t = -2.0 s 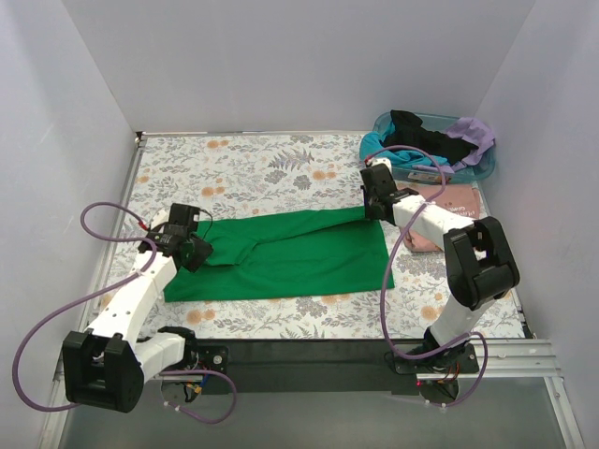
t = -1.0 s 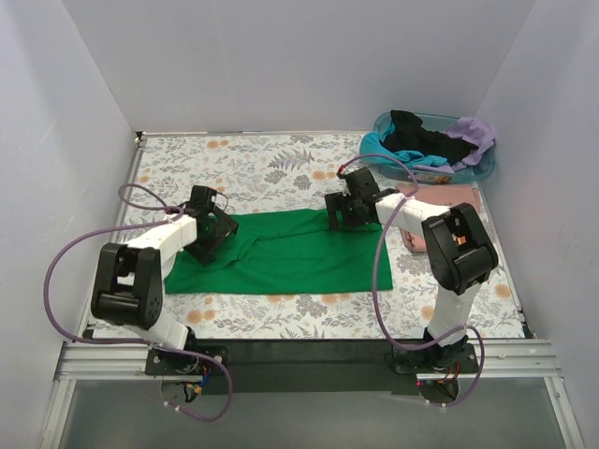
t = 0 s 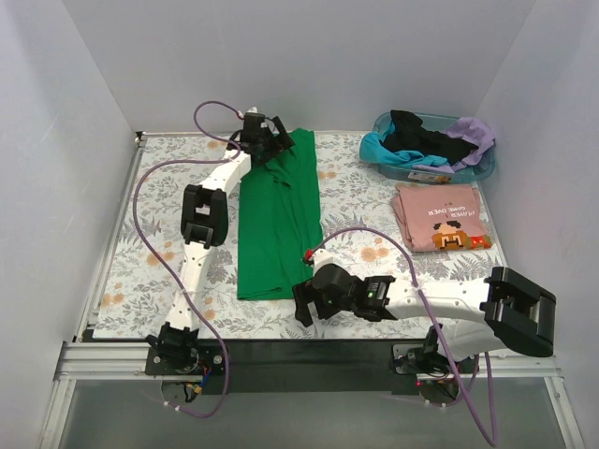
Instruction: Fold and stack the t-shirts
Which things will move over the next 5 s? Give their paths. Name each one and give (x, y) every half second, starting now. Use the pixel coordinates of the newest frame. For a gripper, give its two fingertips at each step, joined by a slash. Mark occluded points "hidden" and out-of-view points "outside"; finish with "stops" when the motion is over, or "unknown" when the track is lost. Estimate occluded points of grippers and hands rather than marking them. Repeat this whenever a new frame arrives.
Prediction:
green t-shirt: (279, 217) (283, 221) (283, 221) (283, 221) (282, 221) (281, 223) (279, 224) (279, 224) (279, 224) (281, 224) (292, 240)
robot's left gripper: (273, 157)/(295, 144) (262, 130)/(291, 116) (219, 282)/(245, 261) (217, 289)/(241, 264) (217, 290)/(240, 265) (217, 290)/(241, 266) (217, 292)/(241, 268) (217, 294)/(242, 269) (228, 296)/(238, 285) (237, 293)/(238, 291) (243, 310)/(244, 308)
robot's right gripper: (296, 314)/(321, 301) (299, 301)/(326, 287) (293, 296)/(307, 288) (305, 295)/(305, 295) (300, 292)/(300, 292) (292, 292)/(292, 292) (272, 293)/(272, 293) (260, 310)/(273, 301) (308, 310)/(322, 305) (316, 316)/(316, 316) (330, 335)/(330, 335)

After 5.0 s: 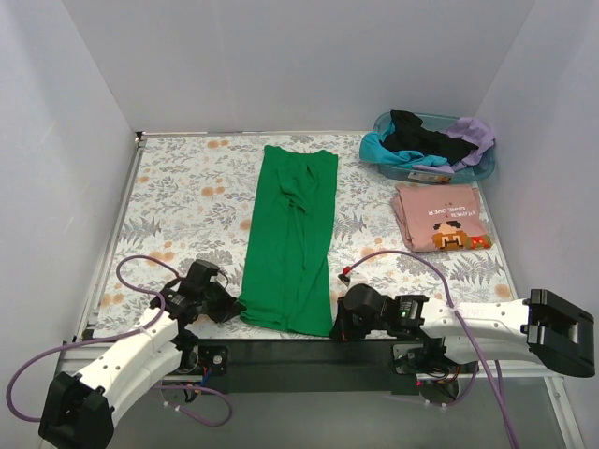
green t-shirt: (292, 240) (293, 227) (294, 215) (294, 206) (294, 204) (294, 204) (294, 208) (292, 223) (289, 240) (288, 224) (283, 213)
robot's left gripper: (243, 309)/(244, 308) (250, 286)/(251, 284) (264, 227)/(265, 226) (261, 206)/(263, 205) (247, 201)/(269, 180) (238, 257)/(259, 237) (255, 250)/(257, 248) (252, 283)/(253, 281) (248, 284)/(249, 283) (246, 239)/(248, 237) (242, 195)/(244, 193)
robot's right gripper: (331, 335)/(331, 335) (322, 303)/(322, 303) (331, 241)/(331, 241) (331, 214)/(331, 214) (322, 204)/(348, 202) (321, 261)/(346, 259) (321, 260)/(329, 261) (334, 290)/(334, 290) (334, 290)/(334, 290) (332, 229)/(332, 229) (330, 194)/(330, 194)

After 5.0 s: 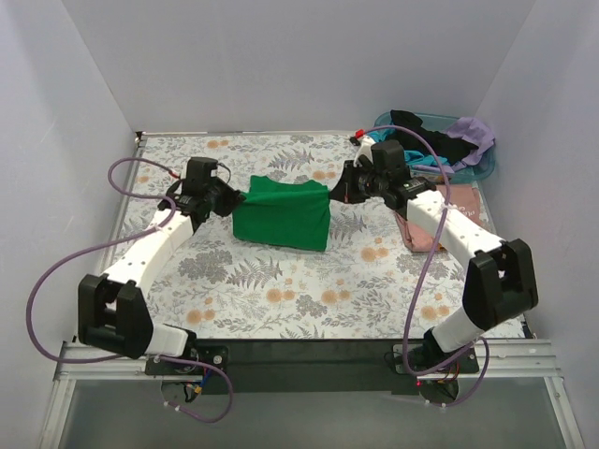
green t-shirt: (283, 213) (286, 208) (286, 208) (285, 220) (283, 252) (284, 268) (284, 268) (280, 266) (325, 258) (376, 239) (414, 216)
robot's left gripper: (241, 199)/(242, 197) (244, 180)/(259, 164) (243, 189)/(265, 168) (258, 235)/(278, 214) (250, 292)/(270, 271) (221, 274)/(244, 249) (213, 277)/(237, 252) (214, 276)/(237, 251) stops
robot's right gripper: (330, 195)/(330, 195) (331, 175)/(337, 176) (322, 188)/(344, 187) (296, 241)/(318, 236) (300, 294)/(323, 284) (305, 275)/(332, 264) (319, 263)/(345, 257) (310, 257)/(311, 257) (362, 246)/(362, 246) (424, 213)/(424, 213) (437, 179)/(437, 179)

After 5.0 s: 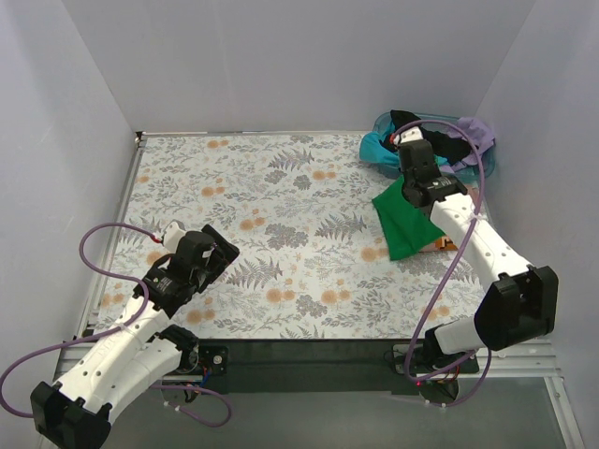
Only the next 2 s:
green t-shirt: (415, 216) (424, 208) (430, 211) stops
robot's right gripper: (436, 183)/(436, 183) (449, 173)/(449, 173) (469, 186)/(469, 186) (460, 190)/(493, 189) (421, 235)/(452, 247)

